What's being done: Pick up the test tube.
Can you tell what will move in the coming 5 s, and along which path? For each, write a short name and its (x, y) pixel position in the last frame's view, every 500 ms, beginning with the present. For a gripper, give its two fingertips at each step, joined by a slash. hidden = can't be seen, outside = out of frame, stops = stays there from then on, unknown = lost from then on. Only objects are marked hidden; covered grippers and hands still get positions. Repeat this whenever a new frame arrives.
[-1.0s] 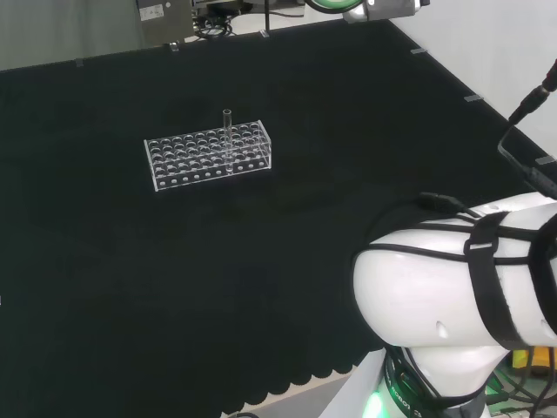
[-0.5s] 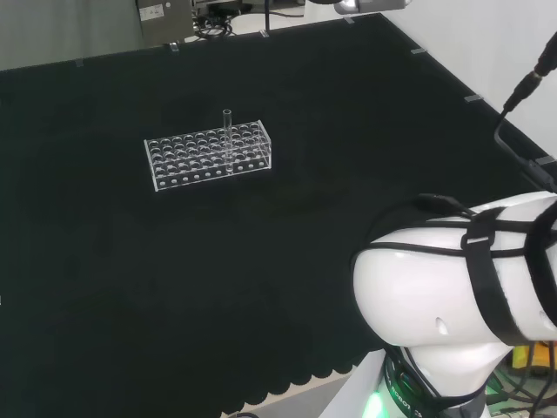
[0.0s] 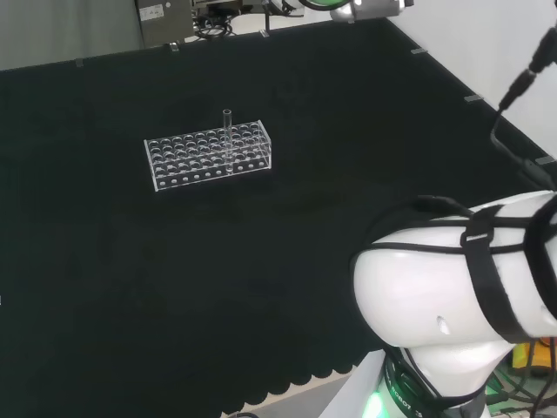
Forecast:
robot gripper: (267, 11)/(278, 14) (250, 33)/(262, 37) (224, 63)/(237, 66) (217, 90)/(231, 93) (215, 111)/(230, 115) (215, 115)/(231, 118) (218, 119)/(234, 122) (218, 127)/(234, 130) (218, 132)/(232, 134) (213, 134)/(229, 136) (219, 134)/(229, 133)

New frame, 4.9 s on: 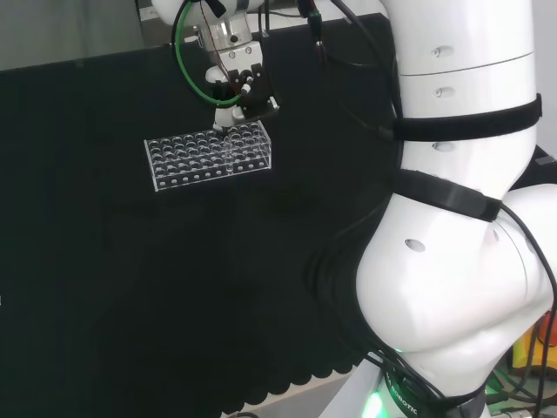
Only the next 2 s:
clear test tube: (228, 141) (230, 140) (231, 129) (233, 118) (234, 110)
robot gripper: (218, 134)/(228, 133) (223, 134)/(231, 132) (224, 123)/(233, 121) (226, 111)/(235, 109) (227, 102)/(237, 100)

